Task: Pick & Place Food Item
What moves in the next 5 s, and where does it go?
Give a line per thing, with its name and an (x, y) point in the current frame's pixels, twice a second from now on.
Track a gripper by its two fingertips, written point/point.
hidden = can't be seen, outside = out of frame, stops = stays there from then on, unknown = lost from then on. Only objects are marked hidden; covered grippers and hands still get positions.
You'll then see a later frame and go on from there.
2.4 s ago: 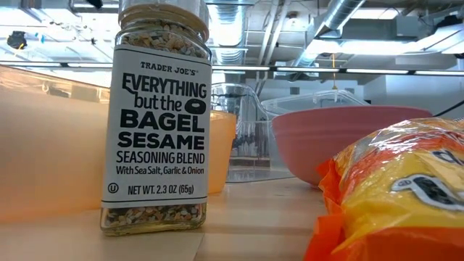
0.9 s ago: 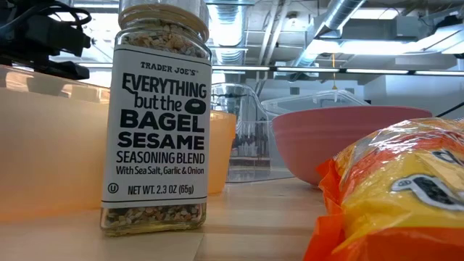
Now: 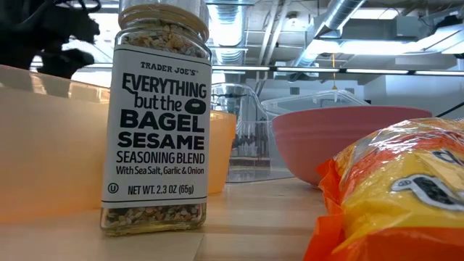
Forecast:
red smoked paprika tin: hidden (91, 77) (78, 61) (86, 65) (101, 75) (116, 85) (117, 95) hidden hidden hidden hidden
robot's left gripper: (68, 104)/(44, 104) (96, 68)/(91, 61) (73, 51)/(81, 36) (88, 21)/outside (101, 69)/(121, 47) (117, 85)/(136, 69) (115, 90)/(131, 77) (110, 106)/(125, 96) (112, 113)/(127, 106) (110, 114)/(127, 106) (116, 106)/(134, 95)

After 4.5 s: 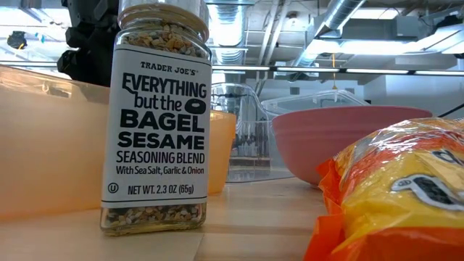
robot's left gripper: (110, 114)/(127, 106) (116, 106)/(134, 95) (133, 53)/(146, 30) (133, 4)/outside outside (76, 13)/outside (29, 91)/(3, 80) outside outside (30, 154)/(30, 154) (76, 137)/(76, 137)

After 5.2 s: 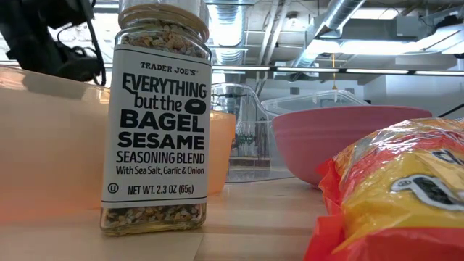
robot's left gripper: (87, 126)/(88, 125) (91, 116)/(94, 109) (14, 123)/(23, 116) (5, 122)/(15, 118) (37, 134)/(43, 133) (34, 126)/(38, 124) (31, 131)/(37, 129) (45, 145)/(62, 136) (55, 151)/(69, 145) (90, 134)/(90, 134) (135, 60)/(135, 60)

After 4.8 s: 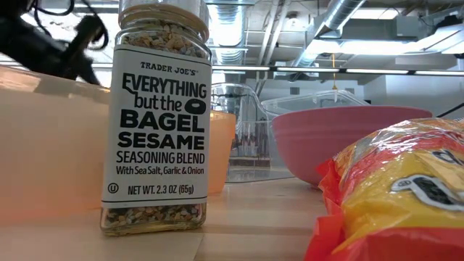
robot's left gripper: (119, 95)/(119, 95) outside outside outside outside outside outside outside outside outside outside

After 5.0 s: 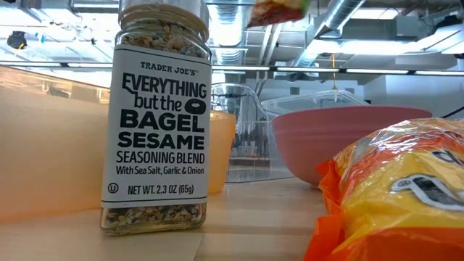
green and red snack packet: (280, 3) (301, 40) (322, 78) (329, 96) hidden hidden hidden hidden hidden hidden hidden
robot's right gripper: outside (315, 26)/(320, 32) (323, 86)/(327, 91) (311, 102)/(315, 105) (315, 125)/(319, 128) (320, 135)/(324, 137) (322, 132)/(325, 134) (322, 125)/(327, 127) (332, 129)/(337, 128) (315, 108)/(321, 104) (319, 110)/(327, 113)

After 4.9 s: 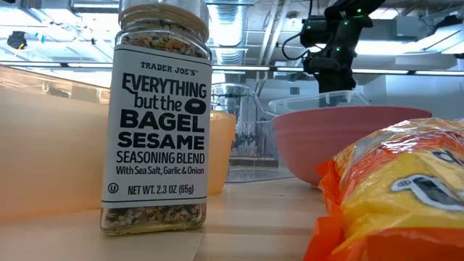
robot's right gripper: (320, 108)/(328, 111) (321, 125)/(329, 127) (330, 130)/(338, 127) (316, 111)/(325, 114) (326, 129)/(336, 132) (338, 131)/(346, 131) (331, 100)/(341, 103) (344, 12)/(349, 32) outside/(371, 25) (390, 37)/(411, 50) (413, 64)/(441, 67)

